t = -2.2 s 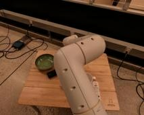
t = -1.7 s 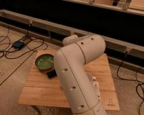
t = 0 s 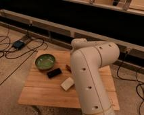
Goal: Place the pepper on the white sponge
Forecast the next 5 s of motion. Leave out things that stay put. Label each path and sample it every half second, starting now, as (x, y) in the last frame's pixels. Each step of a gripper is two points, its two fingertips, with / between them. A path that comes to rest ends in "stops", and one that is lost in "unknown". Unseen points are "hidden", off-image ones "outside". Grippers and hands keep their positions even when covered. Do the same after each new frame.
robot's right gripper: (69, 63)/(76, 61) (68, 62)/(72, 60) (66, 62)/(73, 59) (64, 62)/(74, 57) (63, 64)/(73, 59) (64, 67)/(74, 62) (69, 71)/(78, 65) (67, 72)/(75, 66) (68, 70)/(71, 68) (70, 69)/(70, 69) (70, 69)/(71, 69)

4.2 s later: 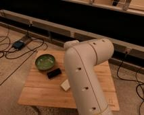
dark red pepper: hidden hidden hidden (71, 69) (71, 69) (72, 69) (72, 70) (72, 73) (73, 77) (71, 81) (69, 83)
robot's right gripper: (69, 69)/(70, 69) (70, 69)/(70, 69) (70, 69)/(70, 69) (70, 68)/(70, 67) (69, 67)/(70, 67) (70, 67)/(70, 66) (71, 68)/(72, 68) (72, 72)/(72, 71) (71, 76)/(71, 75) (69, 79)/(70, 79) (66, 80)/(67, 80)

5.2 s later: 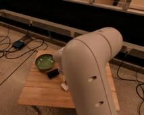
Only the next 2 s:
dark red pepper: (68, 83) hidden (70, 80) stops
white sponge: (68, 84) (69, 84) (71, 85) stops
robot's right gripper: (65, 79)/(66, 79) (66, 79)/(66, 78) (67, 79)/(68, 78) (68, 81)/(71, 77) (64, 82)/(73, 72)

